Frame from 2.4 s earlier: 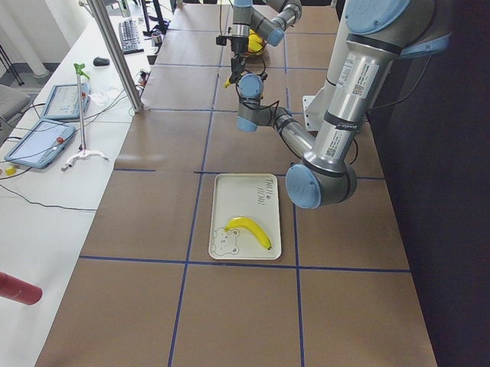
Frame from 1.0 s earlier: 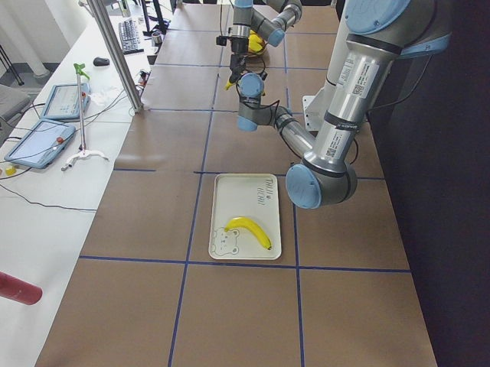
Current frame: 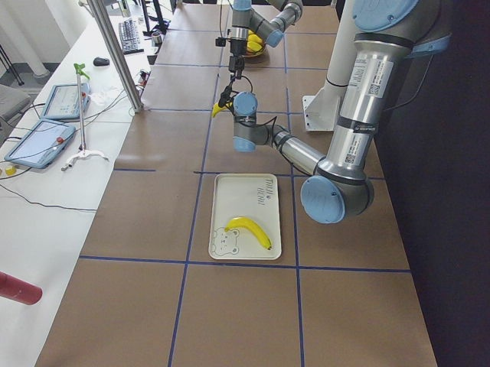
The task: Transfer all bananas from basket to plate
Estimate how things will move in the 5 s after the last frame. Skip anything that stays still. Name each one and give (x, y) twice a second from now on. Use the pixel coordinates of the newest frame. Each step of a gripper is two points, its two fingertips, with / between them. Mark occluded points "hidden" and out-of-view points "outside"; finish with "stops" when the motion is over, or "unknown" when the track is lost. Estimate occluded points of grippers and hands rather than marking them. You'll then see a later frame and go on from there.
curved yellow banana: (231, 107) (220, 132) (222, 155) (227, 177) (233, 191) (241, 201) (245, 206) (249, 210) (252, 214) stops
robot's left gripper: (242, 115)/(246, 107) (232, 141)/(236, 133) (232, 163)/(237, 155) (237, 187)/(242, 178) (248, 206)/(253, 198) (253, 213)/(259, 206) (258, 218)/(264, 210) (262, 219)/(268, 211) (263, 223)/(269, 216) (263, 226)/(269, 219) (262, 229)/(271, 217)
robot's right gripper: (231, 80)/(237, 79) (229, 79)/(234, 77) (228, 78)/(233, 75) (226, 76)/(231, 70) (226, 69)/(229, 62) stops

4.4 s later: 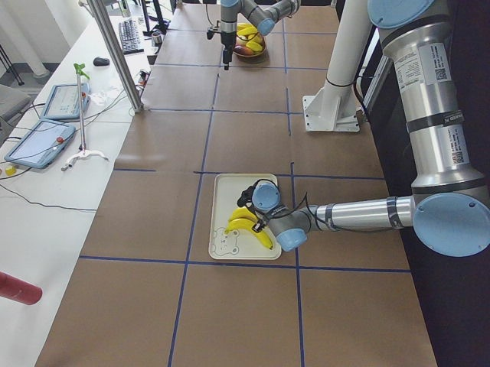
robot's left gripper: (263, 226)/(269, 218) (263, 228)/(270, 218) (260, 229)/(271, 215) (255, 227)/(266, 210) (244, 218)/(254, 197) (236, 203)/(245, 182) (232, 201)/(241, 181) stops
robot's right gripper: (226, 69)/(229, 61) (226, 69)/(229, 62) (226, 69)/(229, 61) (225, 67)/(228, 60) (221, 56)/(221, 48) (223, 38)/(220, 30) (229, 31)/(225, 23) (233, 31)/(230, 22) (237, 30)/(234, 21) (239, 28)/(236, 18) (238, 24)/(236, 15)

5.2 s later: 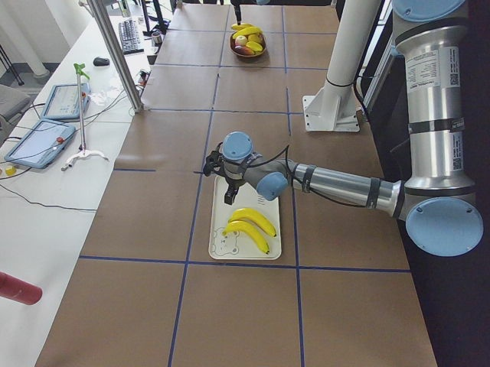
robot's right gripper: (239, 24)/(237, 15) (240, 24)/(239, 15) (236, 27)/(237, 19) (234, 26)/(236, 18) (235, 26)/(236, 19) (237, 28)/(238, 22) (238, 30)/(239, 23) (239, 30)/(239, 25) (239, 31)/(239, 26) (239, 29)/(239, 25) (241, 17)/(241, 13)

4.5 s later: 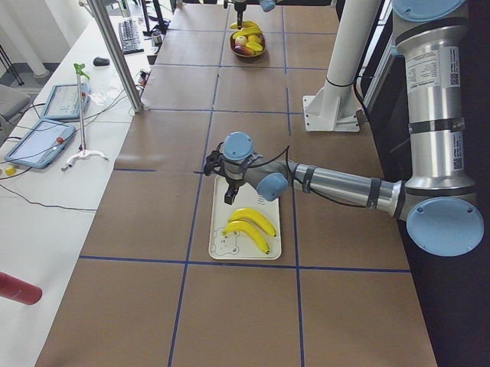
golden yellow banana: (245, 25) (245, 19) (245, 12) (241, 20) (238, 32) (237, 46) (236, 58) (238, 66) (239, 71) (240, 77) (244, 80)
robot's left gripper: (232, 200)/(241, 180) (232, 201)/(241, 180) (231, 200)/(241, 179) (230, 193)/(238, 173) (229, 174)/(237, 153) (232, 157)/(242, 138) (228, 135)/(236, 116) (237, 119)/(248, 101) (240, 108)/(252, 92) (246, 93)/(258, 76) (249, 88)/(260, 71)
robot's right gripper: (239, 28)/(239, 24) (242, 16)/(241, 12) (239, 13)/(238, 9) (230, 23)/(231, 20) (226, 33)/(228, 30) (224, 44)/(227, 43) (224, 59)/(227, 58) (226, 67)/(229, 67) (228, 75)/(231, 75) (229, 80)/(232, 79) (234, 83)/(237, 83)

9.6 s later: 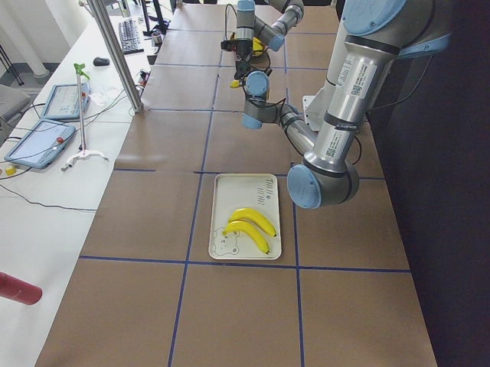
golden yellow banana: (250, 83) (249, 87) (247, 90) (246, 93) (237, 111) (230, 129) (231, 145) (235, 161) (239, 177) (243, 190) (247, 194)
robot's left gripper: (259, 86)/(264, 79) (259, 86)/(263, 79) (258, 87)/(263, 80) (255, 94)/(259, 87) (246, 112)/(250, 105) (240, 131)/(243, 123) (236, 145)/(240, 138) (242, 160)/(248, 153) (252, 185)/(258, 178) (256, 196)/(262, 189) (261, 196)/(265, 188)
robot's right gripper: (240, 85)/(243, 85) (239, 84)/(244, 84) (238, 80)/(244, 82) (233, 77)/(239, 78) (230, 80)/(235, 78) (227, 79)/(231, 74) (224, 76)/(228, 71) (224, 76)/(228, 70) (225, 77)/(229, 71) stops

